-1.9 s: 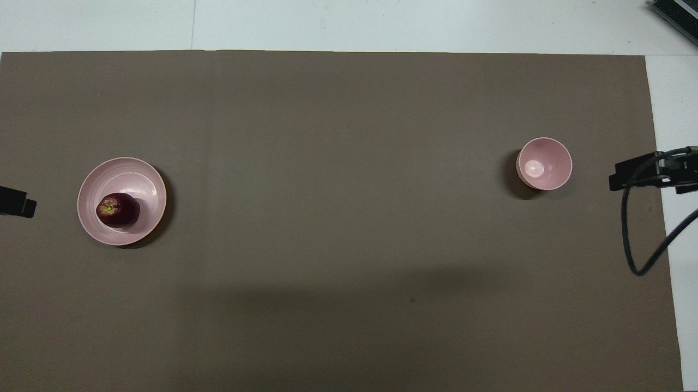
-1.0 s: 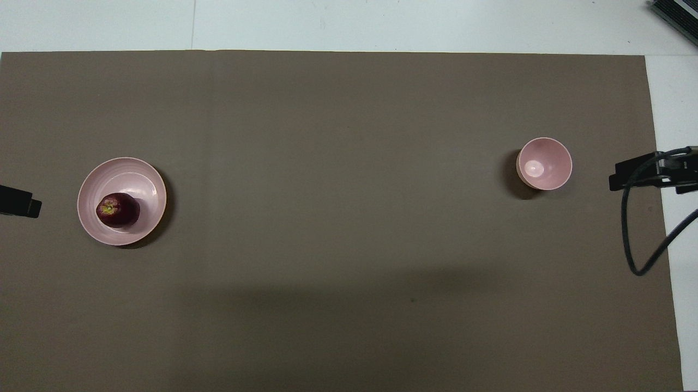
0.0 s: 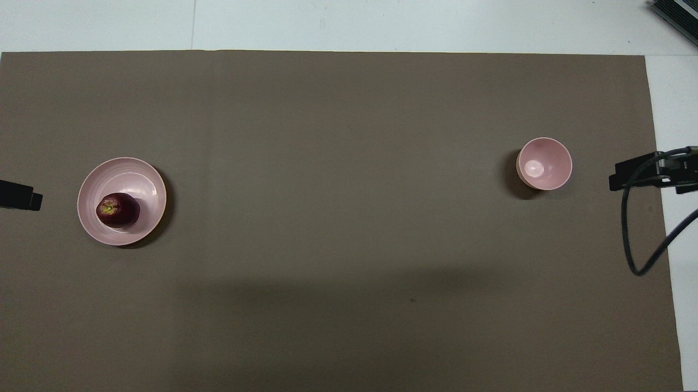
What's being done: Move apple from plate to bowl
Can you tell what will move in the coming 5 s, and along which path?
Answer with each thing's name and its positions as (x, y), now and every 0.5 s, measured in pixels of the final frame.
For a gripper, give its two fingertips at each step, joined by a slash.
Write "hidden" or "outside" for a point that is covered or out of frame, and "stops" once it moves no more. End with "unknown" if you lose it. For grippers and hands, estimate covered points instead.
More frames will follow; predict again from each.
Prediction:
dark red apple: (118, 210) (118, 210) (118, 210) (118, 210) (118, 210) (118, 210) (115, 211) (117, 206) (157, 198) (231, 194) (277, 183)
robot's left gripper: (33, 202)/outside (56, 194)/outside (78, 197)/(26, 192) (108, 208)/(61, 204) (128, 209)/(86, 206) (134, 206)/(95, 203) (131, 207)/(99, 205) (127, 202)/(95, 199) (172, 192)/(142, 192) (240, 184)/(217, 191) (282, 169)/(265, 184)

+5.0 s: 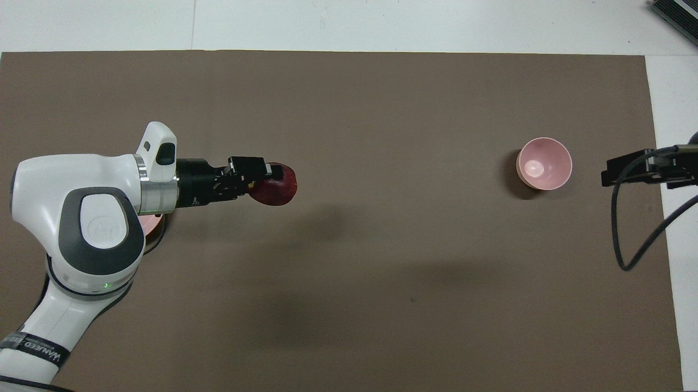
dark red apple: (273, 184) (319, 174) (337, 180) (339, 181) (339, 181) (340, 181) (342, 181) (344, 182) (345, 183) (352, 185) (386, 182)
robot's left gripper: (278, 171)/(261, 184) (321, 158)/(309, 175) (340, 165)/(327, 181) (341, 166)/(327, 181) (341, 165)/(327, 181) (341, 165)/(327, 180) (344, 166)/(329, 181) (347, 168)/(332, 183) (347, 168)/(332, 183) (348, 170)/(326, 187) (326, 169)/(300, 182)
robot's right gripper: (667, 182)/(606, 179) (656, 188)/(596, 186) (566, 206)/(519, 187) (475, 214)/(446, 175) (407, 213)/(393, 167) (373, 217)/(365, 169) (355, 213)/(351, 163) (344, 209)/(342, 161) (343, 206)/(342, 162) (350, 206)/(347, 163) (388, 204)/(379, 164)

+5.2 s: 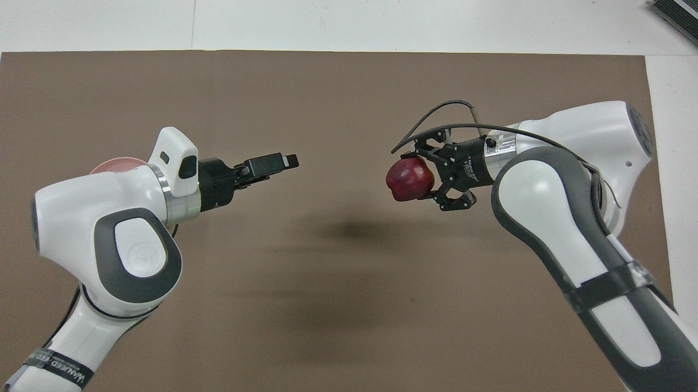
dark red apple: (410, 179) (462, 164) (510, 137) (540, 120) (534, 140) (554, 135) (564, 167) (551, 181) stops
small pink bowl: hidden hidden (544, 163) (544, 163) (547, 167) (553, 176) stops
robot's left gripper: (295, 160)/(269, 172) (253, 162)/(221, 167) (184, 186)/(144, 178) (104, 184)/(48, 169) (66, 201)/(3, 185) (60, 204)/outside (48, 206)/outside (49, 206)/outside (44, 209)/outside (36, 208)/outside (38, 207)/outside
robot's right gripper: (417, 195)/(403, 158) (472, 171)/(449, 146) (527, 133)/(494, 123) (556, 114)/(519, 116) (548, 135)/(514, 135) (571, 130)/(534, 129) (581, 164)/(545, 161) (571, 174)/(533, 171) (602, 166)/(556, 164) (639, 182)/(586, 177) (682, 193)/(624, 189)

